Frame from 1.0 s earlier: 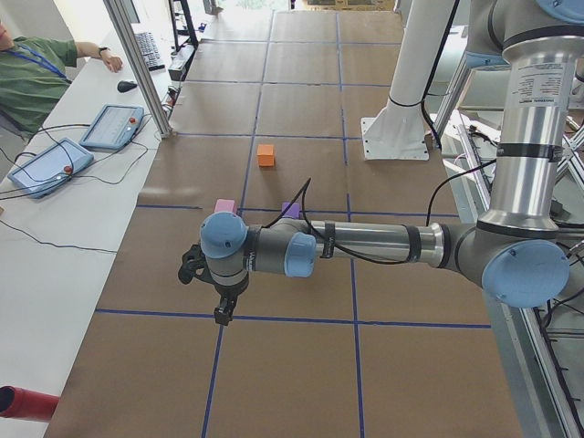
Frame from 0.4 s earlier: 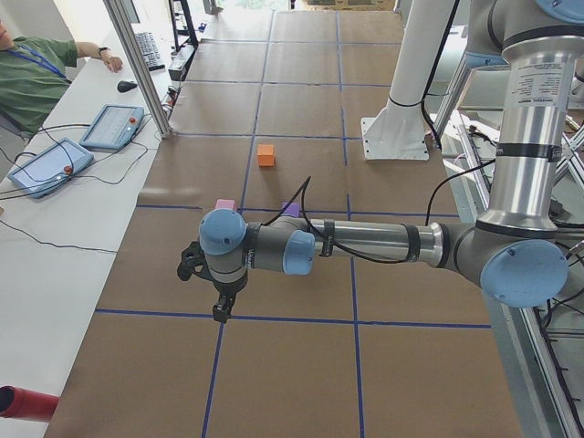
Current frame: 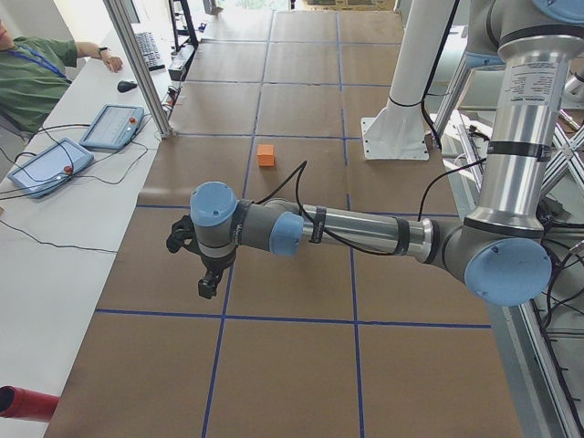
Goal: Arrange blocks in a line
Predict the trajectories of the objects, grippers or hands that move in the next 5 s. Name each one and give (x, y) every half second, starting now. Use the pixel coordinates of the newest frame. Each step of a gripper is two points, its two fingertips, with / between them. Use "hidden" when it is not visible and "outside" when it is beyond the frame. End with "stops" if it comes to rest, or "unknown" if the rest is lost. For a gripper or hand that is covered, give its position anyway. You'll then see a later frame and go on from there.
orange cube: (266, 155) (266, 155) (266, 155) (266, 155) (266, 155) (265, 157) (263, 166) (260, 176) (258, 190) (258, 211) (259, 215)
black robot gripper: (205, 297)/(210, 292) (210, 249)/(214, 243) (226, 216)/(228, 209) (242, 183)/(243, 175) (256, 159)/(257, 151) (264, 163)/(265, 153) (264, 174)/(264, 163) (263, 184)/(262, 173) (262, 198)/(261, 187) (261, 218)/(260, 207) (260, 221)/(260, 210)

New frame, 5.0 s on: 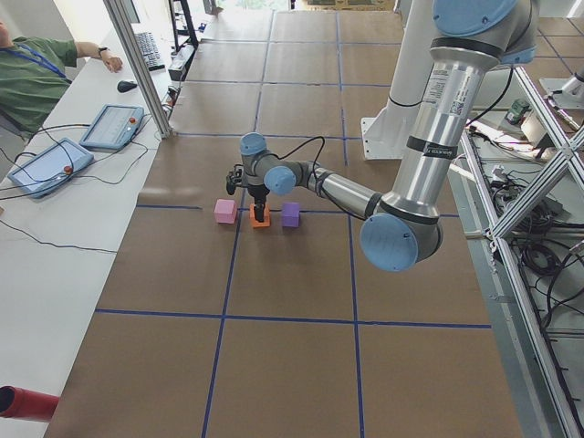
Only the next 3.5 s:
black robot gripper: (260, 221)/(260, 210) (245, 261)/(247, 252) (230, 300)/(233, 294) (223, 324)/(226, 319) (224, 328)/(228, 322) (226, 331)/(230, 325) stops

